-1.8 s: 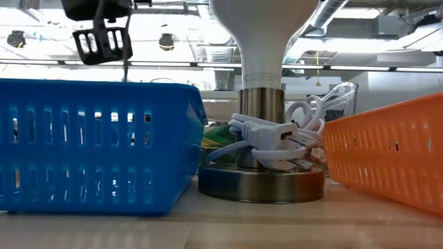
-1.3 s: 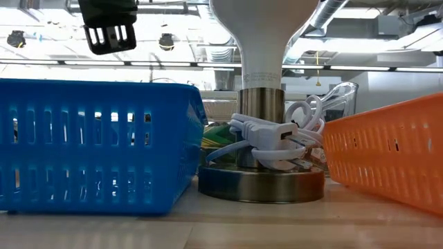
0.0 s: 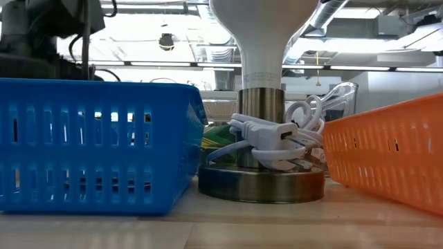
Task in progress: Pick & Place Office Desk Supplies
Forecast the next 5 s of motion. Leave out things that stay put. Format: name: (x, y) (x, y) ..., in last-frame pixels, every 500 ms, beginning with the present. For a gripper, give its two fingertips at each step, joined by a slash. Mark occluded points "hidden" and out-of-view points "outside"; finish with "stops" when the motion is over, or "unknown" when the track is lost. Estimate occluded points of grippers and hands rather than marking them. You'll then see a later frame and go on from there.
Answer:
beige strap: hidden hidden (57, 28) (95, 32) (66, 62) (73, 172) (66, 183) stops
robot's left gripper: (30, 164)/(27, 162) (45, 143)/(45, 143) outside outside (132, 22)/(135, 2) (141, 29)/outside outside (150, 79)/(157, 66) (123, 132)/(132, 129) (114, 148)/(124, 147) (119, 154)/(121, 154)
robot's right gripper: outside/(320, 0) outside/(318, 3) outside/(318, 5) outside/(318, 5) outside/(318, 5) outside/(318, 5) outside/(319, 6) outside/(318, 9) stops

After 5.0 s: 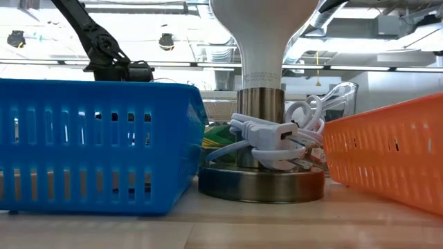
beige strap: hidden hidden (154, 24) (126, 24) (93, 26) (100, 35) (95, 50) (89, 81) (84, 124) (82, 138) (82, 138)
robot's left gripper: (119, 154)/(121, 154) (148, 96)/(148, 96) (148, 0)/(148, 0) outside outside outside (126, 25)/(136, 3) (136, 29)/outside (105, 55)/(120, 12) (139, 28)/outside (154, 30)/(162, 4)
robot's right gripper: outside/(318, 10) outside/(319, 9) outside/(318, 9) outside/(318, 8) outside/(320, 6) outside/(321, 7) outside/(321, 8) outside/(321, 8) outside/(321, 8) (348, 33)/(367, 40) (366, 101)/(390, 104)

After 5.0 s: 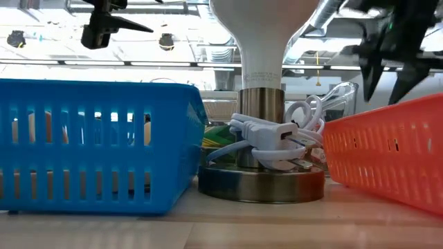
robot's left gripper: (154, 30)/(162, 4) (159, 29)/(167, 3) (162, 24)/outside (162, 22)/outside (164, 19)/outside (169, 1)/outside outside outside outside outside outside
robot's right gripper: (366, 101)/(390, 104) (346, 135)/(359, 135) (334, 163)/(347, 163) (339, 170)/(342, 169) (352, 137)/(352, 137) (343, 58)/(343, 58) outside outside outside outside outside

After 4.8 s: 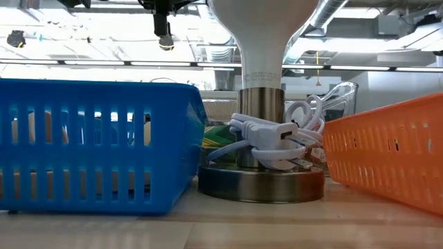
black cable: hidden hidden hidden hidden hidden hidden (123, 10) (140, 39) (121, 53) hidden hidden
robot's left gripper: outside outside outside outside outside outside outside outside outside outside (73, 55)/(101, 9)
robot's right gripper: outside outside outside outside outside outside outside/(220, 0) outside/(222, 2) stops

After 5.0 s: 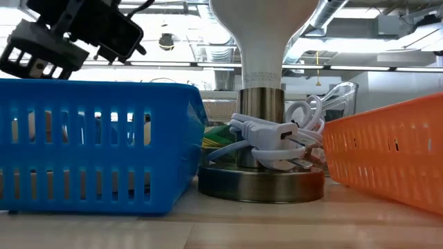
clear plastic pitcher: (332, 121) (332, 121) (332, 121) (332, 121) (329, 121) (323, 122) (318, 122) stops
robot's left gripper: (73, 55)/(101, 9) (84, 21)/outside outside (165, 1)/outside (166, 0)/outside (166, 0)/outside (166, 0)/outside (166, 0)/outside outside outside outside
robot's right gripper: outside/(224, 3) (248, 9)/(254, 31) (358, 65)/(370, 75) (394, 133)/(416, 140) (391, 159)/(414, 166) (368, 167)/(391, 174) (390, 175)/(404, 177) (389, 153)/(390, 154) (321, 9)/(321, 9) outside outside

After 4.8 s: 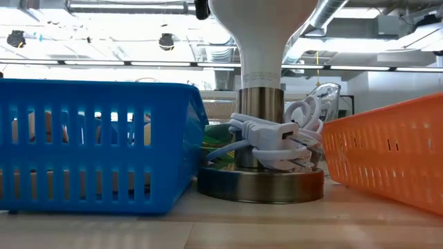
beige strap: hidden hidden hidden hidden hidden hidden (223, 31) hidden hidden (84, 30) (84, 29)

